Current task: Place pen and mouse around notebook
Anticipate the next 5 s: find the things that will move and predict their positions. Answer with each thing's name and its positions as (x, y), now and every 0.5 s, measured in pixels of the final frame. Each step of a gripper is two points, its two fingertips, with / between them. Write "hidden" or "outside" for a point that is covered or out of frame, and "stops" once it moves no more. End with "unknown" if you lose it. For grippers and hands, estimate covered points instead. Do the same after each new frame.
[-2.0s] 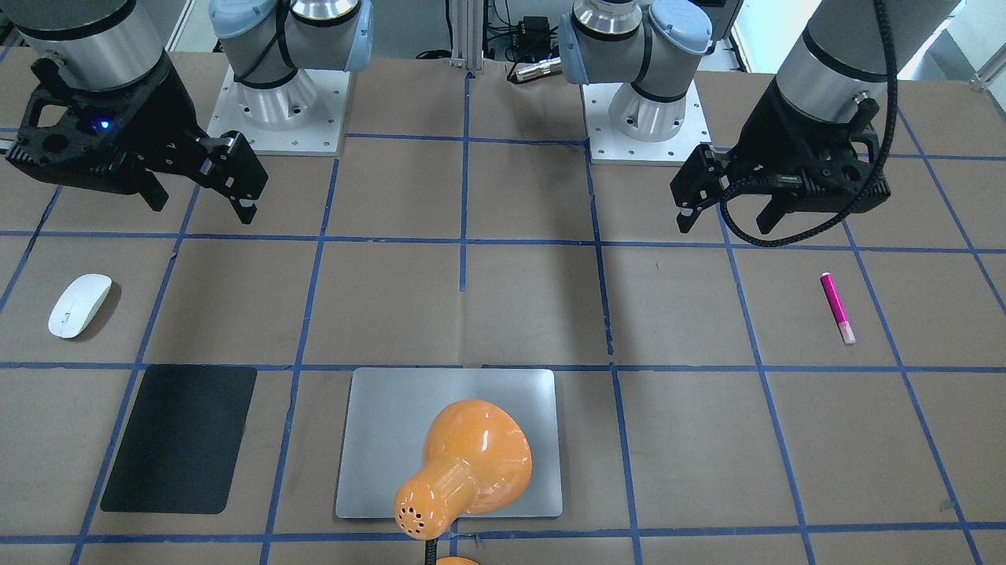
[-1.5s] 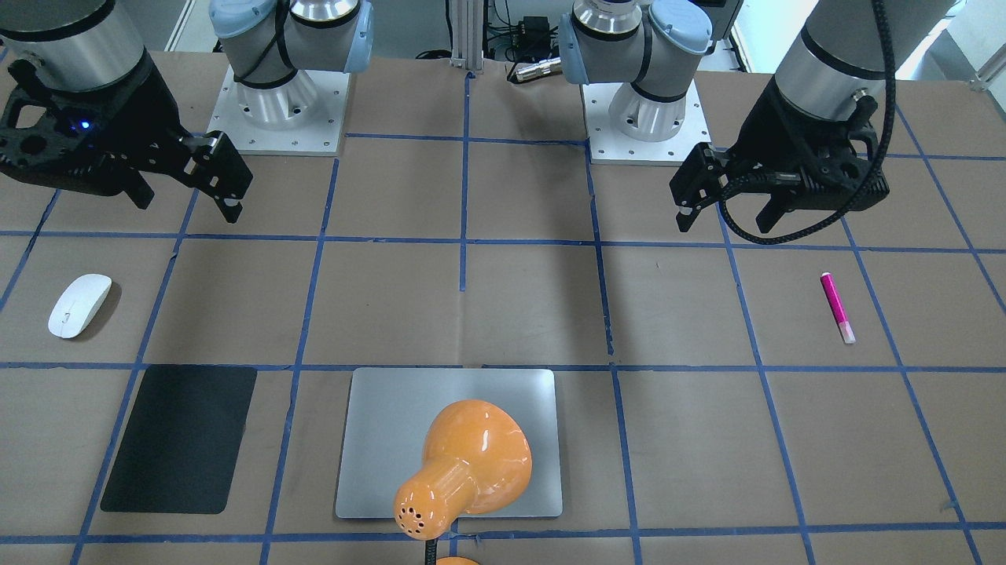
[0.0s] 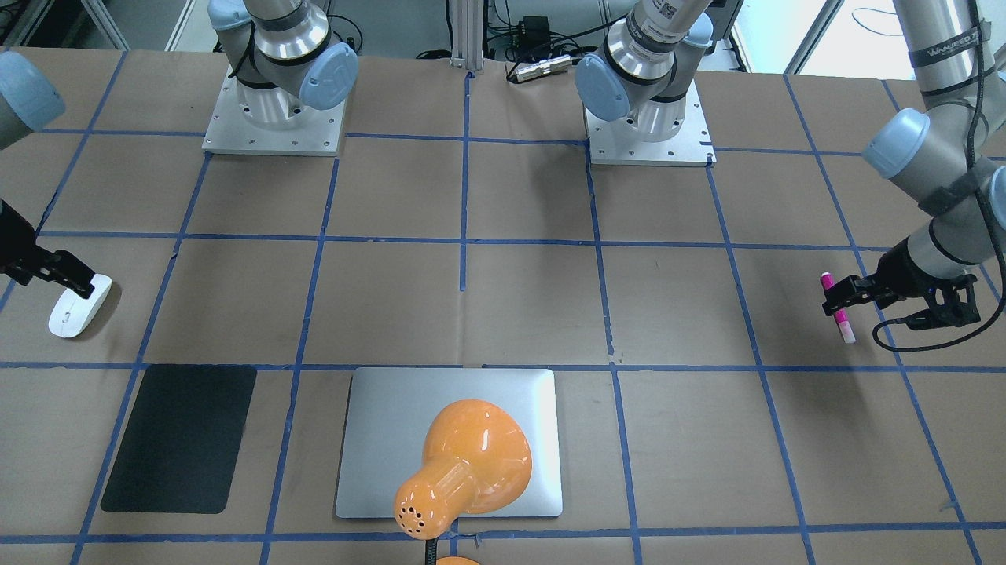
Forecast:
white computer mouse: (80, 304) (80, 304) (81, 304) (81, 315) (77, 353) (102, 393) (167, 438) (179, 441) stops
pink pen: (838, 308) (838, 308) (836, 308) (832, 305) (829, 296) (800, 285) (729, 273) (619, 272) (542, 288) (471, 304) (467, 303)
robot's left gripper: (872, 305)/(824, 311) (865, 311)/(820, 315) (841, 313)/(819, 315) (834, 314)/(825, 314) (843, 308)/(834, 309) (809, 294)/(799, 296) (737, 278)/(728, 282) (627, 275)/(621, 282) (532, 297)/(528, 306) (477, 302)/(474, 311) (465, 297)/(462, 306)
robot's right gripper: (86, 294)/(30, 282) (103, 313)/(50, 301) (105, 319)/(53, 306) (96, 319)/(63, 310) (71, 347)/(32, 340) (143, 414)/(100, 413) (192, 447)/(151, 445) (199, 445)/(153, 444) (196, 432)/(131, 429) (224, 293)/(150, 285) (270, 182)/(195, 166)

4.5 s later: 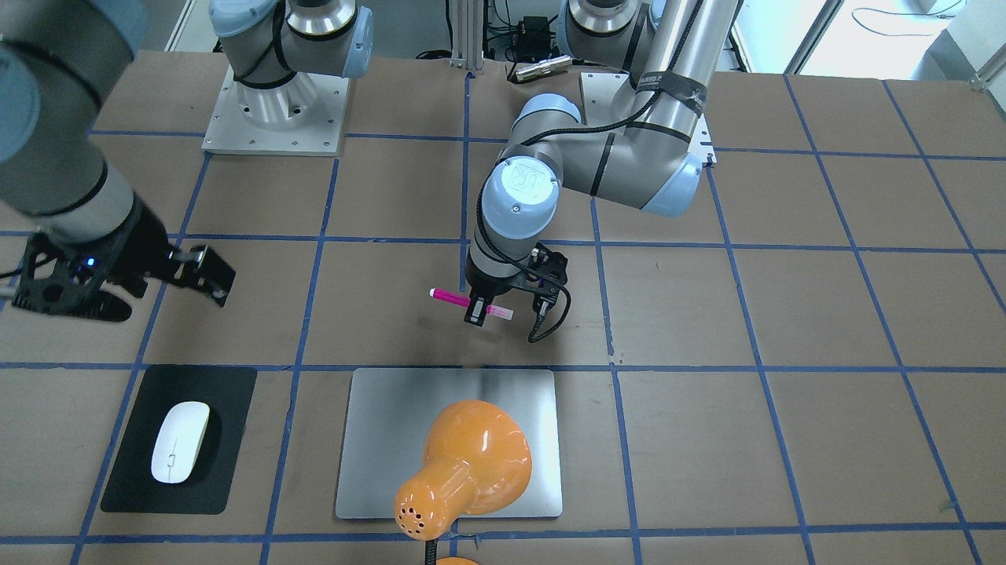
robot's left gripper: (480, 303)/(477, 311) (465, 297)/(462, 306) (473, 290)/(463, 317) (532, 277)/(504, 321) (619, 260)/(573, 290) (682, 238)/(619, 248) (726, 207)/(652, 206) (733, 223)/(657, 220) (722, 227)/(646, 221) (723, 218)/(647, 213) (722, 213)/(647, 207)
robot's right gripper: (220, 303)/(146, 295) (268, 183)/(193, 167) (273, 193)/(196, 180) (271, 204)/(192, 194) (270, 206)/(191, 195) (270, 205)/(191, 194) (271, 205)/(193, 194) (281, 206)/(202, 198) stops

